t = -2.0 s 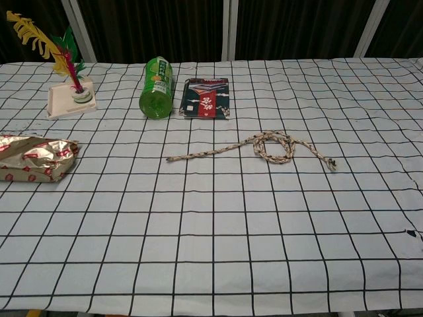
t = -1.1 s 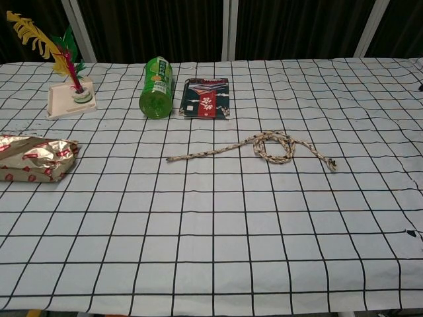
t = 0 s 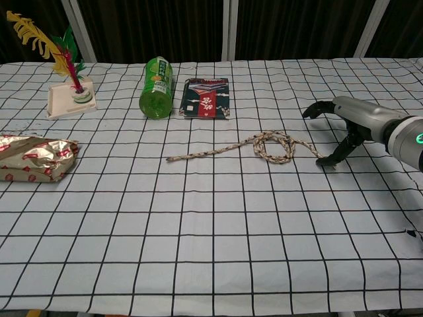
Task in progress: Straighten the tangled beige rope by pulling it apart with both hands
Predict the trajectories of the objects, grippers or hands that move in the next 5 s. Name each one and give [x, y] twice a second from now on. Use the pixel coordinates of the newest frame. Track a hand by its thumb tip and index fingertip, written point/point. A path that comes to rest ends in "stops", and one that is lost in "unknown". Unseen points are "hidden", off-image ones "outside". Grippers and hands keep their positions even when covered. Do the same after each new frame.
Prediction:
right robot hand: [317, 162]/[311, 118] [339, 151]/[334, 111] [321, 150]/[315, 133] [319, 148]/[316, 140] [319, 146]/[317, 141] stops

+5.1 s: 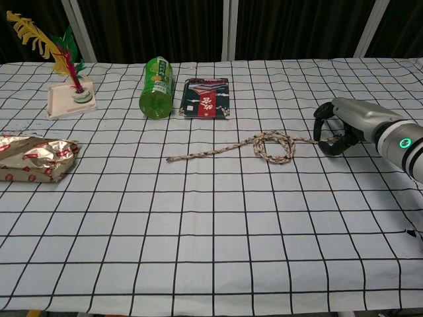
left robot hand: outside outside outside outside outside [73, 127]/[92, 95] [167, 151]/[177, 133] [188, 154]/[193, 143] [192, 158]/[196, 149] [193, 158]/[192, 152] [194, 158]/[193, 153]
right robot hand: [319, 143]/[317, 140] [319, 143]/[317, 140] [319, 143]/[317, 139] [323, 137]/[320, 133] [327, 123]/[324, 120] [326, 115]/[323, 112] [320, 117]/[318, 114] [321, 118]/[318, 115] [321, 120]/[318, 118] stops

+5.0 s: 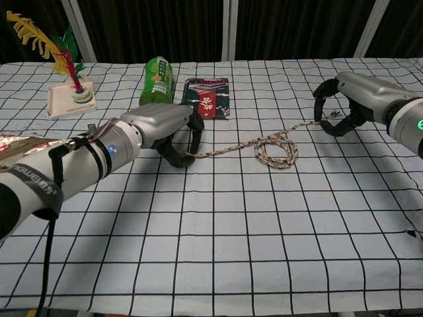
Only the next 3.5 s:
beige braided rope: [266, 144] [266, 143] [259, 140] [243, 147] [246, 138] [249, 141] [251, 147] [252, 148]
left robot hand: [194, 158]/[193, 153] [186, 152]/[185, 147] [141, 128]/[140, 122] [82, 125]/[82, 120] [68, 126]/[67, 121] [63, 128]/[61, 123] [47, 118]/[50, 99] [18, 98]/[28, 54]
right robot hand: [321, 123]/[318, 120] [328, 119]/[326, 116] [365, 105]/[361, 101] [412, 107]/[409, 104] outside outside outside outside

